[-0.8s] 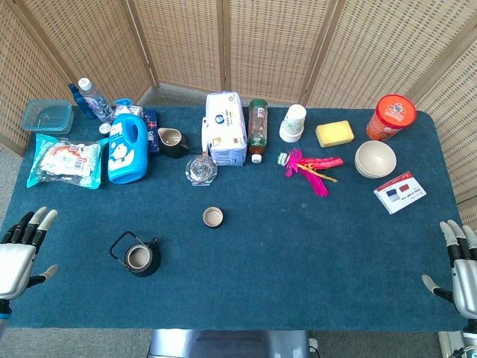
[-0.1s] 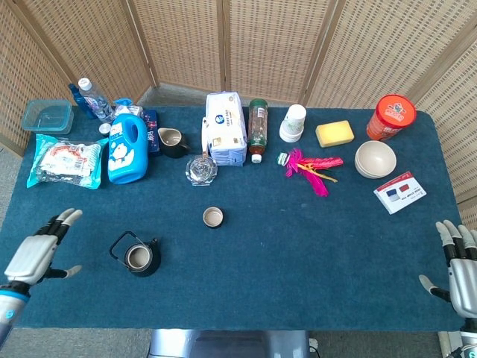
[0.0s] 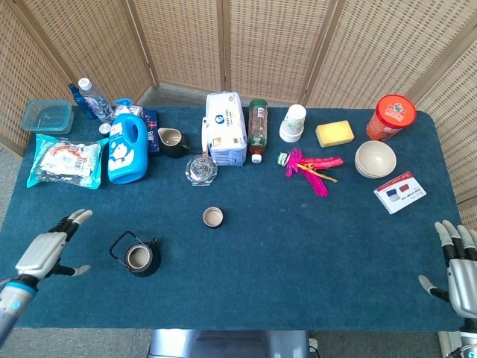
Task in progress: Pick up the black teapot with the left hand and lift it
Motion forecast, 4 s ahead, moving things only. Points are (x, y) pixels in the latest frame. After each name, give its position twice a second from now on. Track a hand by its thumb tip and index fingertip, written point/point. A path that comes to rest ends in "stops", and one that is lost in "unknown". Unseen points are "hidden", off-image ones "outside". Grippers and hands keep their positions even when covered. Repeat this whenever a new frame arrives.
black teapot: (140, 257) (140, 257) (140, 257) (141, 260) (138, 253) (137, 235) (145, 219) (156, 210) (157, 212)
left robot hand: (89, 266)/(92, 213) (110, 262)/(114, 219) (127, 260)/(133, 229) (130, 248)/(132, 235) (131, 235)/(130, 232) (134, 222)/(131, 221) (150, 210)/(143, 211) (167, 207)/(157, 206) (171, 212)/(161, 209)

